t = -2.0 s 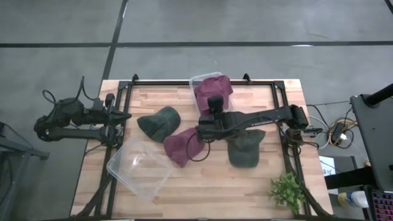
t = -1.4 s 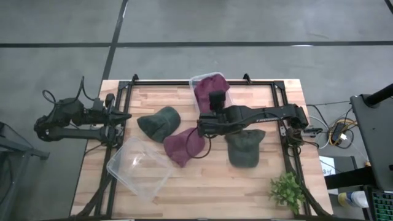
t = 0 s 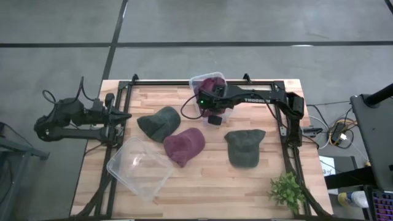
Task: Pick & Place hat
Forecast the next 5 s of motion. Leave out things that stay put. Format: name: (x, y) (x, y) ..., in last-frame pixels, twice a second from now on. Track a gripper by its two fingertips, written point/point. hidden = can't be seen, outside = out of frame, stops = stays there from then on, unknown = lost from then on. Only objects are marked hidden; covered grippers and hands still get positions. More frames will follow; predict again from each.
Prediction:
robot's right gripper: (213, 106)/(213, 106) (209, 95)/(209, 95) (213, 96)/(213, 96) (211, 99)/(211, 99) (208, 113)/(208, 113) (217, 156)/(217, 156) (211, 153)/(211, 153) (206, 152)/(209, 149) (203, 147)/(206, 145) (205, 139)/(208, 138) (200, 142)/(203, 140)

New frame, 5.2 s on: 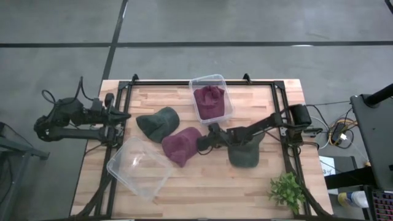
maroon cap: (182, 145) (181, 145) (179, 146) (178, 146) (172, 147) (168, 147) (165, 147) (163, 147) (165, 147) (176, 143) (178, 133)
dark green cap: (158, 125) (158, 125) (157, 125) (157, 125) (154, 125) (152, 125) (150, 123) stops
robot's right gripper: (198, 140)/(202, 139) (198, 138)/(201, 137) (195, 141)/(197, 140) (199, 138)/(202, 137) (190, 140)/(193, 139) (185, 141)/(188, 140) (182, 145)/(184, 144) (182, 145)/(182, 145) (183, 149)/(183, 149) (193, 144)/(193, 144) (196, 137)/(196, 137)

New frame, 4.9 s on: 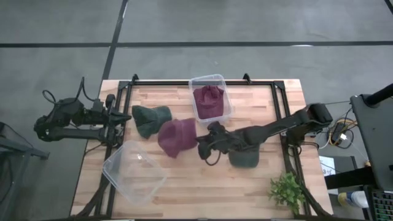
maroon cap: (177, 137) (188, 110) (210, 93) (217, 90) (216, 90) (213, 87) (211, 85) (213, 88) (214, 91) (213, 93) (212, 95)
robot's right gripper: (195, 139)/(195, 139) (205, 121)/(205, 121) (225, 109)/(225, 109) (231, 106)/(231, 106) (221, 111)/(221, 111) (216, 104)/(216, 104) (217, 104)/(217, 104) (219, 108)/(219, 108) (220, 110)/(220, 110) (213, 112)/(214, 112) (204, 119)/(208, 118)

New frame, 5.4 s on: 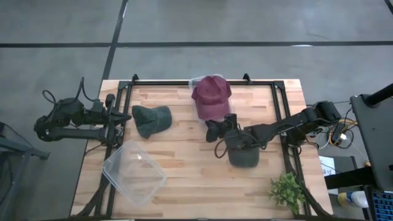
robot's right gripper: (205, 122)/(208, 121) (205, 121)/(207, 120) (205, 121)/(207, 120) (203, 124)/(207, 122) (202, 125)/(208, 123) (201, 128)/(208, 125) (200, 131)/(208, 127) (199, 136)/(206, 129) (212, 99)/(222, 94) (221, 89)/(232, 86) (210, 95)/(220, 92)

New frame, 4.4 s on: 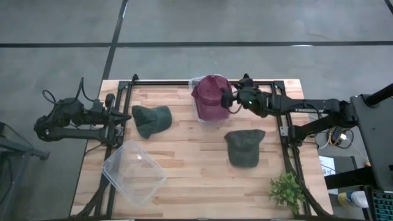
robot's right gripper: (221, 88)/(232, 85) (211, 95)/(221, 91) (214, 95)/(225, 89) (208, 96)/(218, 88) (203, 101)/(213, 94) (201, 93)/(211, 85) (201, 105)/(212, 95) (215, 143)/(225, 131) (225, 169)/(232, 154) (215, 175)/(221, 160) (212, 173)/(220, 160)

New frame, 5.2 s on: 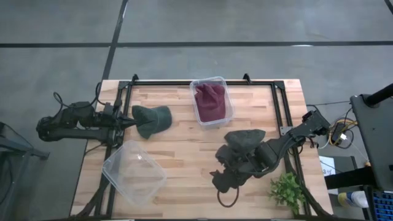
robot's right gripper: (210, 174)/(218, 160) (206, 179)/(212, 164) (210, 193)/(218, 179) (227, 191)/(236, 179) (231, 194)/(238, 180) (228, 197)/(235, 183) (226, 197)/(234, 183) (233, 192)/(240, 179) (236, 194)/(243, 181) (244, 185)/(248, 171) (244, 183)/(246, 169)

